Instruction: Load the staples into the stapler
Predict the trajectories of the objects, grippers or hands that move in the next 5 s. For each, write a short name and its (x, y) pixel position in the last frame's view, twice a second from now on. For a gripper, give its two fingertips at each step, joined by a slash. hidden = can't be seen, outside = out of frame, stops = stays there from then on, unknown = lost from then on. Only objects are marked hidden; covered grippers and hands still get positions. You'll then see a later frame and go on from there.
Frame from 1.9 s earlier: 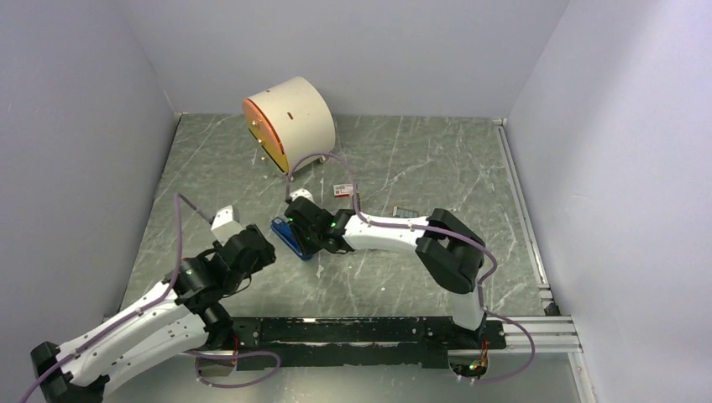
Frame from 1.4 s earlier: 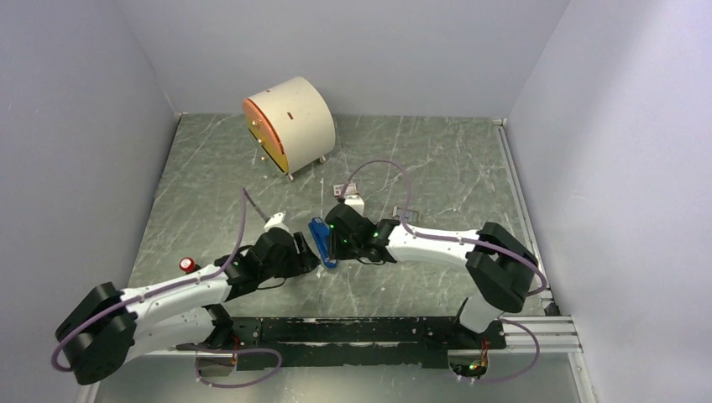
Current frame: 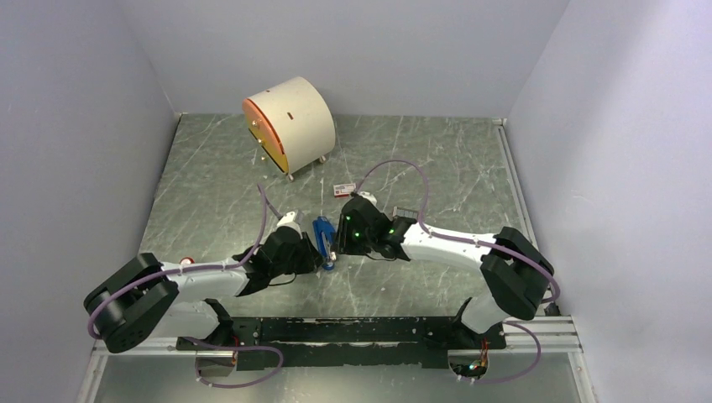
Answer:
blue stapler: (325, 243) (325, 237) (326, 231) (324, 229) (323, 227) stops
robot's left gripper: (322, 260)/(325, 259) (323, 258)/(326, 258) (324, 257)/(327, 256) (324, 257)/(327, 257) (324, 258)/(326, 258) (324, 258)/(327, 257) (321, 257)/(326, 256) (318, 256)/(321, 255) (296, 260)/(305, 259) (291, 231)/(312, 231) (302, 179)/(329, 187)
robot's right gripper: (333, 247)/(342, 248) (335, 227)/(344, 227) (327, 192)/(336, 191) (314, 179)/(322, 178) (307, 184)/(318, 182) (303, 185)/(324, 183) (308, 178)/(331, 176) (321, 185)/(343, 183) (348, 198)/(362, 197) (383, 209)/(395, 210) (405, 208)/(417, 210)

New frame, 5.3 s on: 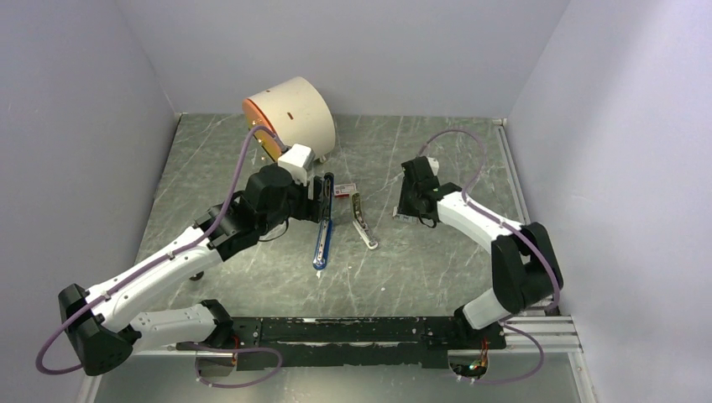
robot's right gripper: (403, 209)/(414, 211) (404, 208)/(415, 210) (405, 212)/(413, 213) (403, 214)/(411, 215) (405, 213)/(409, 213) (403, 206)/(407, 207) (392, 242)/(397, 243) (393, 254)/(401, 254) (389, 248)/(401, 247) (390, 254)/(401, 251) (386, 256)/(395, 253)

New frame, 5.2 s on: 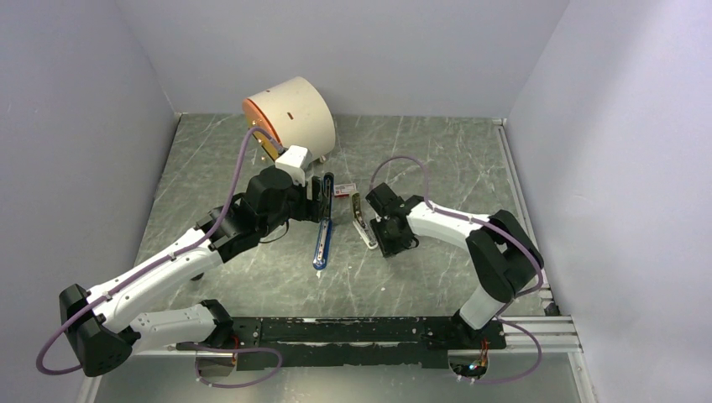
robot's left gripper: (301, 192)/(327, 199) (301, 192)/(327, 199) (301, 192)/(327, 199) (301, 192)/(327, 199) (301, 192)/(327, 199) (301, 192)/(327, 199) (299, 190)/(325, 198) (295, 190)/(321, 198) (293, 189)/(320, 197) stops
robot's right gripper: (385, 255)/(394, 252) (385, 253)/(392, 250) (384, 254)/(392, 249) (386, 256)/(393, 252) (388, 253)/(394, 250) (389, 253)/(393, 251) (388, 240)/(392, 239) (386, 234)/(391, 233) (387, 239)/(398, 237) (380, 232)/(390, 231) (383, 231)/(388, 231)

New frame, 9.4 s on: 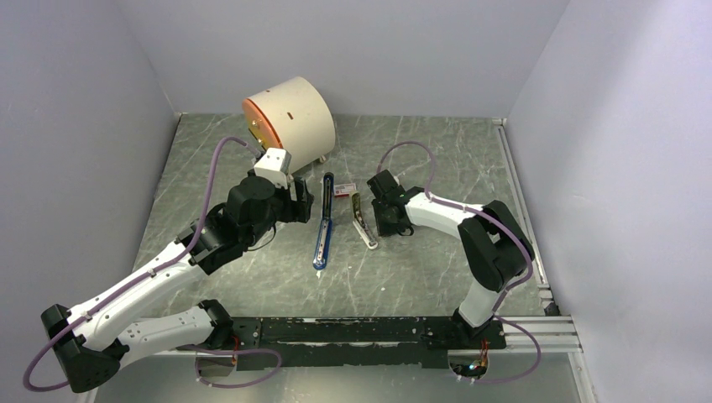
robot's right gripper: (383, 234)/(390, 233) (385, 232)/(388, 232) (381, 224)/(385, 223) (370, 226)/(373, 225) (367, 227)/(370, 225) (365, 228)/(368, 227) (366, 229)/(368, 228) (361, 232)/(369, 228) (354, 219)/(373, 213) (356, 236)/(375, 229) (360, 234)/(369, 232)

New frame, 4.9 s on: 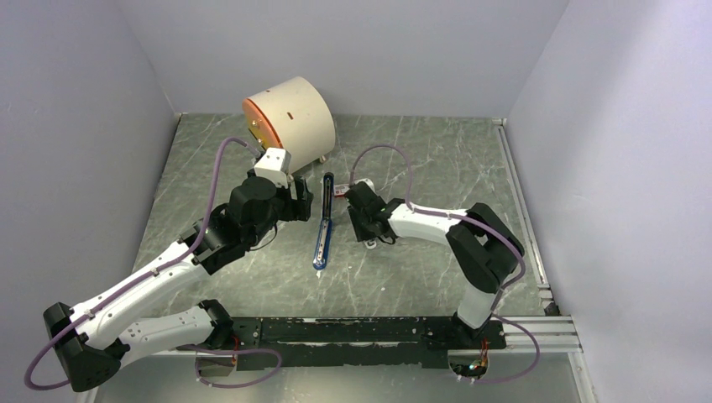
robot's right gripper: (361, 235)/(370, 232) (356, 228)/(367, 227) (350, 214)/(370, 214) (404, 200)/(409, 201) (402, 214)/(407, 215) (397, 211)/(405, 212) (395, 208)/(402, 210) (397, 207)/(400, 208) (399, 204)/(402, 205) (403, 210)/(406, 211) (401, 216)/(405, 216)

